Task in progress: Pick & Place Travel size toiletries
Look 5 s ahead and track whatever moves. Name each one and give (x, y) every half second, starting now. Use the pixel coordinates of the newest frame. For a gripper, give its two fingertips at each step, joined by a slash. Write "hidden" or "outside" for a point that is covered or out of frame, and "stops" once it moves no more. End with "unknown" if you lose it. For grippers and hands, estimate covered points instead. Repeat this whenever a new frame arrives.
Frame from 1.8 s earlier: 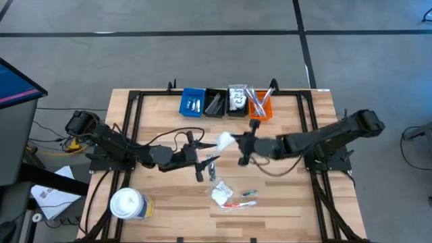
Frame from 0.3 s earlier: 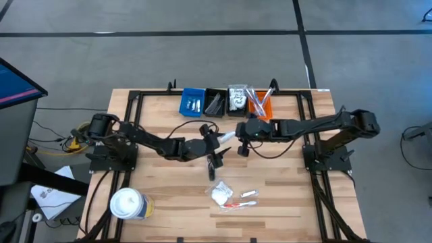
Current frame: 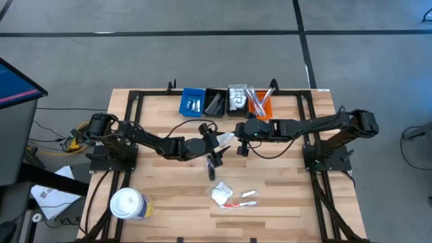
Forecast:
white toiletry packet: (225, 138) (225, 139) (225, 141) (223, 144) (224, 148) (225, 152) stops
robot's left gripper: (225, 134)/(230, 146) (226, 138)/(228, 142) (226, 140)/(226, 142) (222, 143)/(223, 144) (226, 154)/(226, 155) (226, 153)/(226, 154) (225, 154)/(225, 155) (225, 150)/(225, 152) stops
robot's right gripper: (231, 134)/(231, 134) (231, 135)/(231, 135) (232, 140)/(232, 136) (242, 141)/(242, 136) (259, 148)/(257, 142) (243, 156)/(240, 150) (240, 153)/(237, 143) (239, 156)/(236, 146) (239, 154)/(237, 147) (236, 153)/(234, 148) (235, 152)/(234, 149)

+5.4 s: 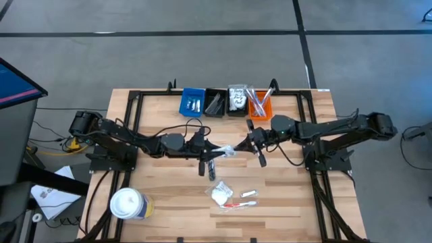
white toiletry packet: (226, 151) (229, 141) (237, 115) (239, 101) (237, 101) stops
robot's left gripper: (225, 151)/(225, 153) (223, 142)/(225, 148) stops
robot's right gripper: (234, 149)/(234, 149) (236, 133)/(236, 133) (244, 112)/(244, 112) (245, 97)/(245, 97) (244, 100)/(244, 100) (243, 99)/(243, 99) (240, 100)/(240, 100) (239, 99)/(239, 95) (237, 103)/(237, 102) (241, 107)/(241, 107) (237, 109)/(237, 109)

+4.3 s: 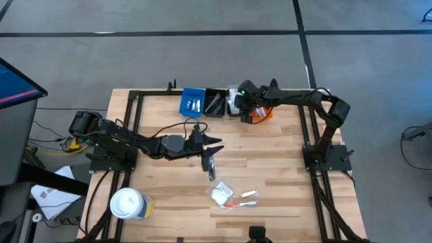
robot's right gripper: (241, 106)/(241, 106) (242, 104)/(242, 104) (236, 114)/(236, 114) (240, 110)/(240, 110) (239, 112)/(239, 112) (239, 106)/(239, 106) (239, 107)/(239, 107) (234, 109)/(234, 109) (234, 113)/(234, 109) (235, 117)/(236, 110) (235, 118)/(235, 114)

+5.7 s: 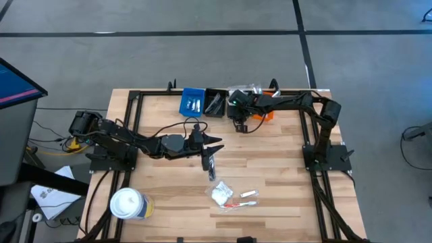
robot's left gripper: (223, 140)/(224, 145) (222, 140)/(224, 145) (222, 140)/(224, 145) (223, 142)/(224, 147) (211, 157)/(212, 160) (209, 162)/(209, 162) (209, 160)/(209, 160) (206, 160)/(206, 160) (206, 160)/(206, 160) (204, 160)/(204, 160) (204, 157)/(204, 157)
robot's right gripper: (233, 117)/(233, 117) (233, 118)/(233, 115) (233, 110)/(233, 107) (240, 121)/(240, 117) (237, 155)/(236, 151) (223, 165)/(222, 161) (222, 167)/(221, 163) (222, 167)/(221, 164) (216, 164)/(216, 163) (213, 166)/(213, 166) (213, 166)/(213, 166)

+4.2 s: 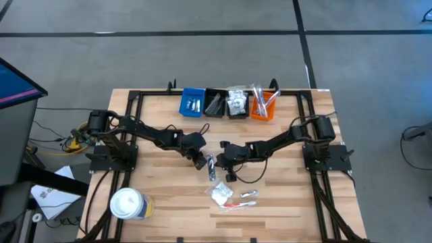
black comb in clear wrapper: (211, 167) (211, 168) (210, 168) (209, 168) (209, 168) (209, 168) (205, 169) (202, 169) (203, 169) (206, 172) (208, 172)
robot's left gripper: (204, 160)/(204, 160) (203, 160)/(203, 160) (205, 151)/(205, 151) stops

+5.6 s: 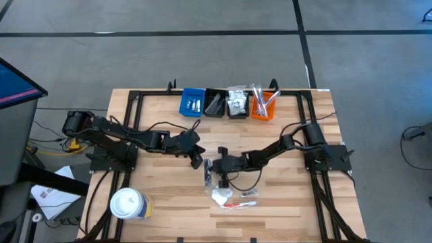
robot's left gripper: (205, 150)/(205, 150) (205, 150)/(205, 150) (205, 150)/(205, 150) (205, 150)/(205, 150) (205, 150)/(205, 150) (205, 150)/(205, 150) (205, 150)/(205, 150) (202, 164)/(202, 164) (202, 176)/(203, 177) (202, 171)/(211, 173) (206, 166)/(214, 170)

